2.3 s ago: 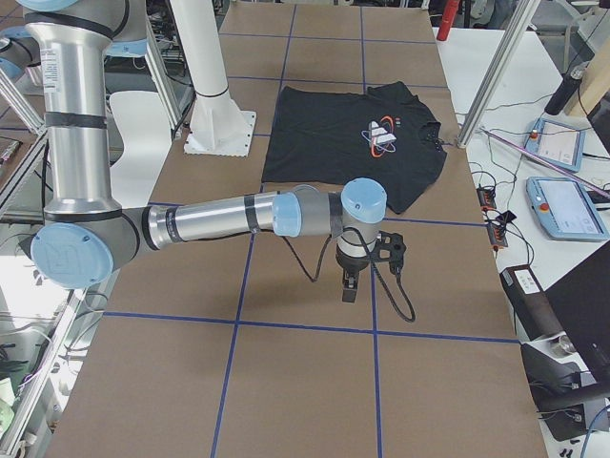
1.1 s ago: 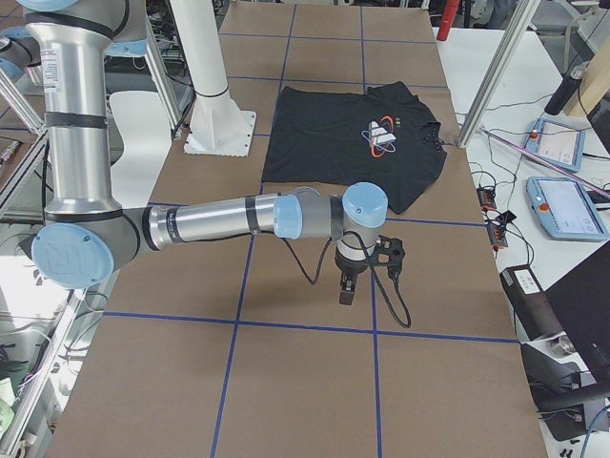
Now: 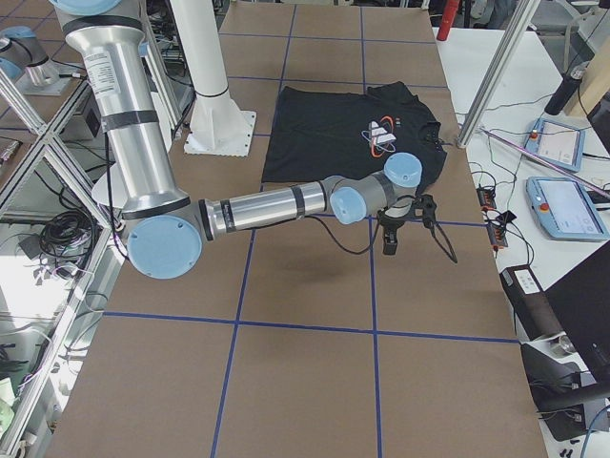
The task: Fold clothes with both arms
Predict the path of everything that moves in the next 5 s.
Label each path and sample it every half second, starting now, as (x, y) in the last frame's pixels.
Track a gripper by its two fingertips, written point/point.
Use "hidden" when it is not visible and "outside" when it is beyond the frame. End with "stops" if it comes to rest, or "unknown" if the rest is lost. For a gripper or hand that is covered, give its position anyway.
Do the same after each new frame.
robot's right gripper: (384, 225)/(386, 252) (402, 190)/(401, 213) (404, 189)/(403, 209) (404, 197)/(403, 216) (401, 200)/(400, 217) (397, 202)/(397, 218) (397, 207)/(396, 217) (398, 212)/(398, 213) (404, 182)/(404, 182) (404, 159)/(404, 159) (404, 154)/(404, 154)

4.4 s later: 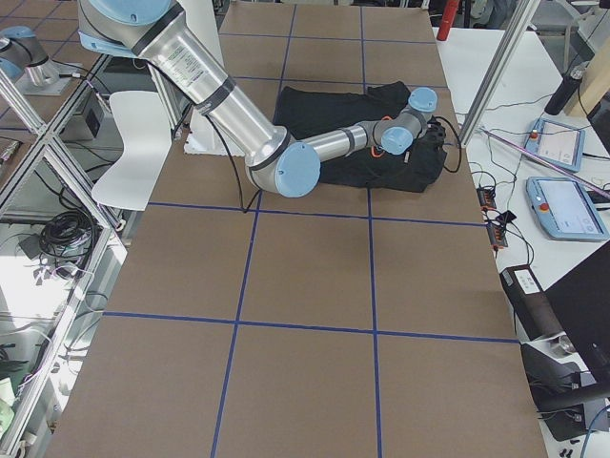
robot's left gripper: outside outside outside/(359, 1) (389, 15)/(382, 21) (402, 52)/(397, 58) (405, 65)/(400, 71) (403, 75)/(400, 82) (402, 79)/(400, 84) (401, 80)/(399, 85) (400, 81)/(399, 84) (404, 77)/(404, 77)
robot's right gripper: (403, 162)/(403, 162) (405, 155)/(405, 155) (402, 149)/(401, 155) (401, 136)/(398, 155) (390, 150)/(388, 170) stops

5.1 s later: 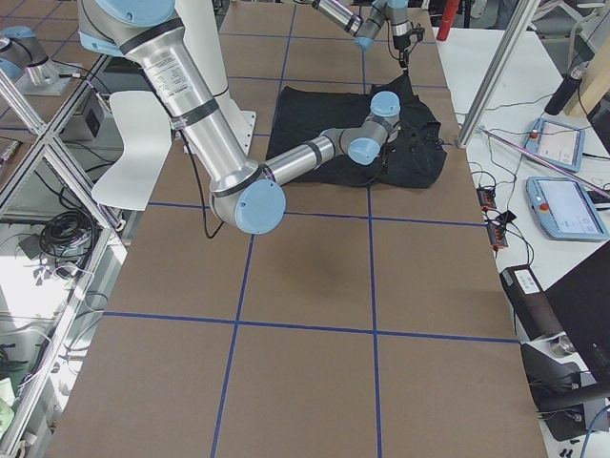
robot's left gripper: (405, 75)/(405, 75) (407, 69)/(407, 69) (402, 94)/(402, 94) (403, 101)/(403, 101) (405, 98)/(405, 102) (390, 81)/(389, 85) (377, 68)/(374, 70) (381, 60)/(379, 62) (382, 58)/(381, 60) stops
robot's right gripper: (387, 152)/(384, 173) (387, 153)/(384, 174) (386, 155)/(384, 176) (387, 159)/(384, 180) (387, 158)/(383, 178) (375, 148)/(366, 167) (324, 151)/(311, 169) (293, 155)/(279, 171) (279, 166)/(266, 181) (271, 169)/(260, 182) (267, 173)/(257, 183)

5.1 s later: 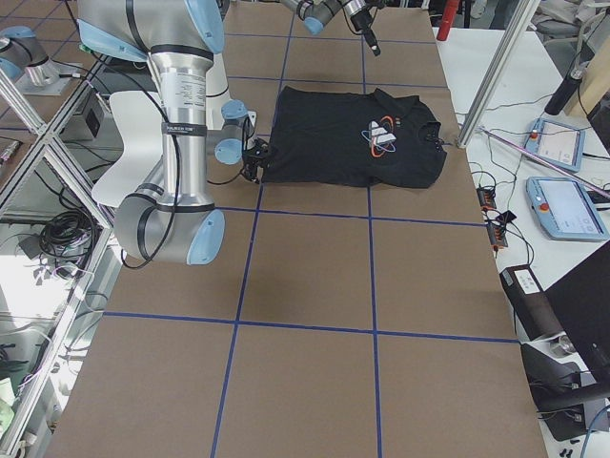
robot's left gripper: (379, 54)/(378, 56) (379, 54)/(377, 56) (376, 55)/(375, 56) (341, 65)/(342, 65) (304, 77)/(307, 80) (282, 87)/(284, 91) (276, 91)/(278, 94) (276, 91)/(278, 94) (276, 92)/(278, 95) (277, 94)/(277, 95) (275, 88)/(275, 88)
robot's right gripper: (267, 173)/(258, 183) (263, 178)/(262, 179) (262, 172)/(262, 172) (258, 172)/(258, 172) (251, 175)/(251, 175) (247, 174)/(247, 174) stops

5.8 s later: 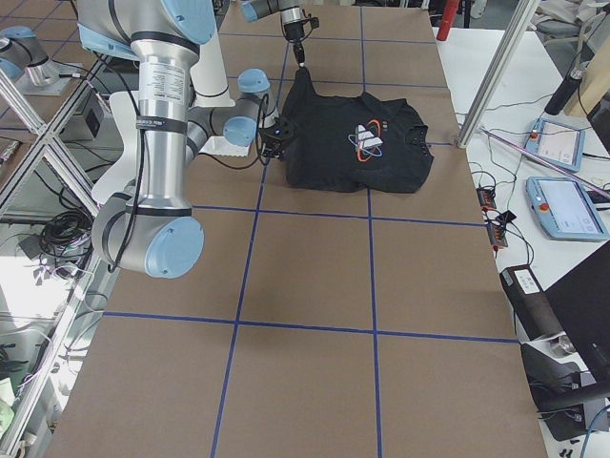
black printed T-shirt: (353, 142) (366, 142) (373, 143) (379, 143) (385, 144) stops
robot's left gripper: (302, 73)/(303, 73) (339, 65)/(339, 65) (362, 65)/(362, 65) (389, 74)/(389, 74) (398, 79)/(398, 79) (403, 83)/(403, 83) (404, 84)/(404, 84) (405, 82)/(407, 84) (407, 73)/(411, 78) stops
robot's right gripper: (281, 159)/(281, 159) (318, 153)/(318, 153) (349, 156)/(349, 156) (382, 157)/(382, 157) (402, 161)/(402, 161) (410, 171)/(410, 171) (415, 176)/(415, 177) (418, 175)/(414, 179) (408, 167)/(397, 177) (366, 165)/(355, 177) (357, 170)/(347, 181)

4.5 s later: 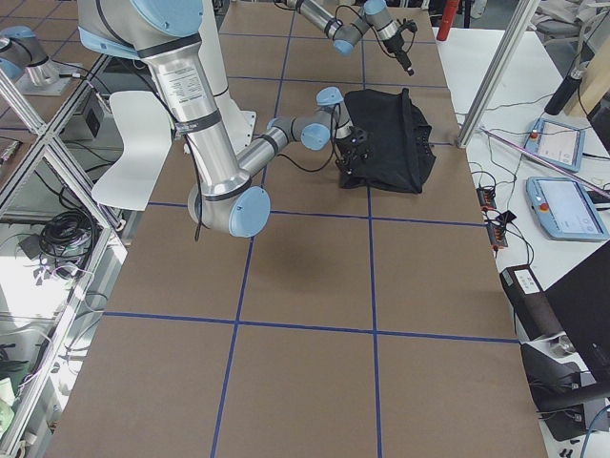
black printed T-shirt: (386, 142) (386, 142) (386, 142) (379, 144) (370, 146) (350, 149) (330, 152) stops
robot's left gripper: (407, 71)/(411, 75) (407, 70)/(411, 74) (407, 69)/(411, 73) (407, 69)/(411, 73) (406, 68)/(410, 72) (404, 66)/(407, 70) (398, 66)/(402, 69) (374, 72)/(377, 74) (352, 91)/(354, 96) (344, 99)/(345, 104) (344, 101)/(345, 105)
robot's right gripper: (365, 165)/(354, 176) (357, 171)/(347, 182) (353, 174)/(348, 180) (348, 175)/(347, 175) (316, 169)/(316, 170) (270, 152)/(270, 152) (252, 150)/(244, 154) (268, 143)/(248, 153) (293, 137)/(273, 149) (302, 135)/(282, 148) (303, 134)/(283, 148)

